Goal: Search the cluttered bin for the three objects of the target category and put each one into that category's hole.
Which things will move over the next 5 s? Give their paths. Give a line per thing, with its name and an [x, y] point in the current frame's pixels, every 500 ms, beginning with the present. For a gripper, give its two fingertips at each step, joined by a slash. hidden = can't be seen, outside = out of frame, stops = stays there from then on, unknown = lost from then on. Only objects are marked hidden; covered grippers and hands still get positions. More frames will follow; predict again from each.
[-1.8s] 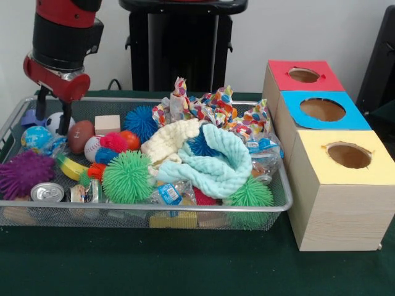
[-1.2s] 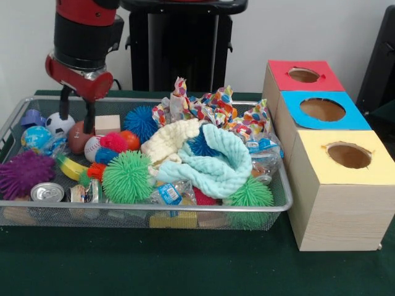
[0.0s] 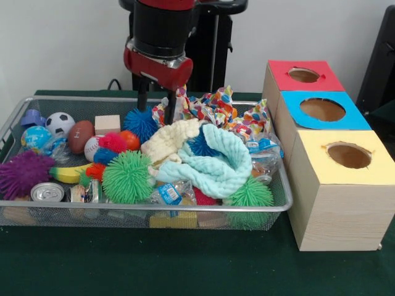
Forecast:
mint green cloth: [211, 163] [211, 163] [211, 163] [210, 163] [204, 158] [202, 156] [199, 155] [171, 152] [151, 150] [135, 149] [111, 149]
cream cloth: [169, 142] [169, 142] [169, 142] [167, 144] [164, 146] [164, 146] [161, 144] [145, 134] [133, 127] [127, 125] [123, 126]
polka-dot and white crumpled paper: [173, 106] [173, 106] [173, 106] [173, 106] [173, 106] [173, 106] [173, 106] [173, 105] [164, 103] stops
polka-dot crumpled paper ball: [212, 109] [212, 109] [212, 109] [212, 109] [212, 109] [212, 109] [211, 109] [207, 111] [204, 118] [200, 122] [198, 124]
blue spiky ball: [203, 143] [203, 143] [203, 143] [203, 146] [202, 147] [199, 145] [197, 144] [177, 138] [171, 141] [173, 152] [170, 154]
green spiky ball: [128, 177] [128, 177] [128, 177] [128, 177] [127, 178] [125, 179] [124, 179] [110, 185] [105, 187] [101, 189] [96, 191]
gripper: [160, 120]/[141, 111] [180, 141]/[161, 133] [193, 153]/[175, 145] [189, 169]/[172, 161] [184, 173]/[167, 165] [174, 170]/[174, 170] [169, 168]/[169, 168] [130, 150]/[130, 150] [104, 139]/[104, 139] [87, 132]/[86, 132] [66, 134]/[66, 134]

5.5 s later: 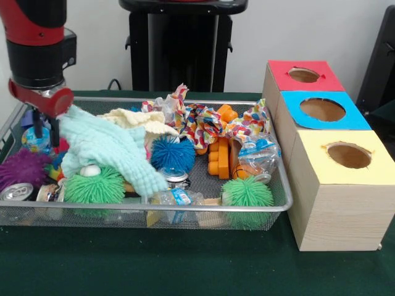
gripper: [46, 143]/[37, 139] [30, 146]/[14, 137] [32, 147]/[15, 138] [44, 136]/[25, 126] [70, 117]/[50, 107] [68, 117]/[49, 108] [68, 131]/[50, 122] [93, 133]/[74, 124] [125, 122]/[105, 113] [157, 121]/[137, 112] [174, 136]/[156, 127]

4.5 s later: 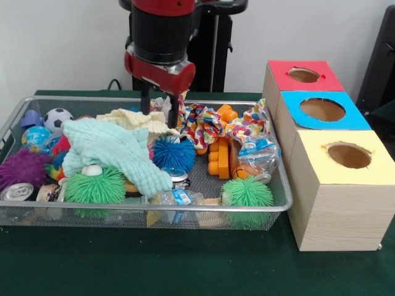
mint green cloth: [113, 154] [113, 154] [114, 154] [114, 154] [114, 154] [115, 154] [115, 154] [115, 154] [112, 156] [114, 155] [120, 157]
cream cloth: [133, 126] [133, 126] [135, 126] [134, 126] [134, 126] [134, 126] [134, 125] [129, 120] [109, 124] [117, 131] [123, 123]
polka-dot and white crumpled paper: [167, 107] [167, 108] [166, 109] [165, 108] [166, 109] [167, 110] [164, 110] [152, 113] [117, 109] [68, 101] [40, 120]
polka-dot crumpled paper ball: [200, 125] [200, 125] [201, 126] [203, 120] [205, 120] [204, 120] [201, 119] [186, 121] [153, 118] [108, 109] [85, 121]
gripper: [162, 123]/[143, 113] [175, 137]/[157, 128] [185, 130]/[169, 121] [189, 116]/[176, 107] [189, 119]/[176, 110] [186, 121]/[184, 120] [183, 120]/[182, 119] [163, 120]/[163, 120] [125, 114]/[125, 114] [83, 96]/[83, 96] [54, 107]/[54, 107]

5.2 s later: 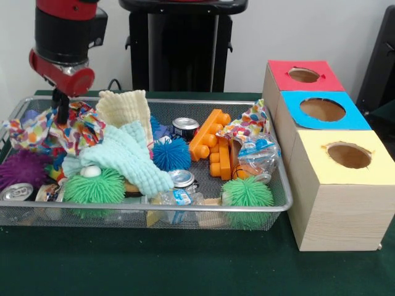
mint green cloth: [123, 158] [127, 158] [130, 158] [134, 158] [135, 157] [131, 156] stops
cream cloth: [125, 118] [129, 117] [136, 117] [140, 116] stops
polka-dot and white crumpled paper: [31, 131] [46, 140] [50, 137] [56, 135] [57, 141] [46, 152] stops
polka-dot crumpled paper ball: [78, 128] [91, 133] [99, 133] [106, 134] [118, 131] [127, 124] [129, 121] [118, 120] [110, 122] stops
gripper: [54, 118]/[54, 118] [69, 133]/[69, 133] [80, 137]/[72, 131] [88, 141]/[72, 131] [100, 136]/[83, 126] [107, 111]/[89, 100] [99, 103]/[81, 92] [73, 99]/[56, 87] [81, 103]/[66, 92] [118, 106]/[102, 95] [144, 104]/[127, 94]

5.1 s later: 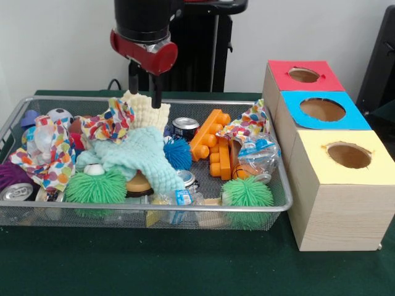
cream cloth: [141, 117] [141, 117] [141, 117] [141, 117] [141, 117] [141, 117] [141, 117] [141, 117] [140, 117] [135, 117] [120, 118]
blue spiky ball: [173, 154] [173, 154] [173, 154] [173, 154] [173, 154] [173, 154] [173, 154] [172, 154] [170, 153] [166, 152] [155, 149]
orange toy brick: [222, 158] [222, 158] [222, 158] [222, 158] [222, 158] [221, 159] [219, 160] [213, 161] [206, 160] [202, 159] [201, 159]
wooden block: [238, 152] [238, 152] [238, 152] [238, 152] [239, 153] [238, 155] [237, 157] [233, 160] [228, 160] [224, 158] [224, 158]
gripper: [149, 103]/[132, 93] [174, 99]/[157, 90] [193, 118]/[176, 108] [212, 141]/[198, 131] [230, 143]/[220, 133] [236, 144]/[226, 134] [235, 145]/[224, 135] [224, 145]/[223, 145] [206, 149]/[206, 149] [167, 147]/[167, 147] [135, 135]/[135, 135]

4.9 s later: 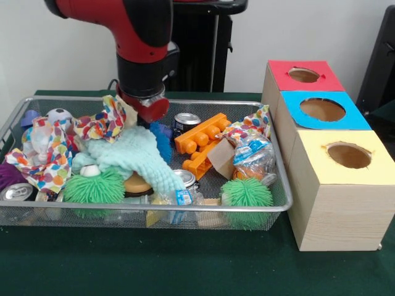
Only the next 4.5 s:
cream cloth: [122, 118] [119, 117] [125, 117] [130, 117] stops
blue spiky ball: [155, 149] [157, 149] [162, 151] stops
orange toy brick: [201, 159] [201, 159] [201, 159] [201, 159] [202, 159] [204, 158] [206, 158] [207, 158] [210, 157] [211, 157]
wooden block: [224, 158] [224, 158] [224, 158] [224, 158] [225, 158] [230, 161] [236, 160] [234, 159] [232, 155] [231, 154]
gripper: [139, 135]/[139, 135] [142, 140]/[130, 130] [158, 133]/[146, 122] [172, 131]/[161, 120] [199, 135]/[187, 124] [237, 147]/[223, 138] [245, 147]/[230, 139] [244, 147]/[230, 139] [237, 134]/[224, 125] [229, 120]/[219, 110]

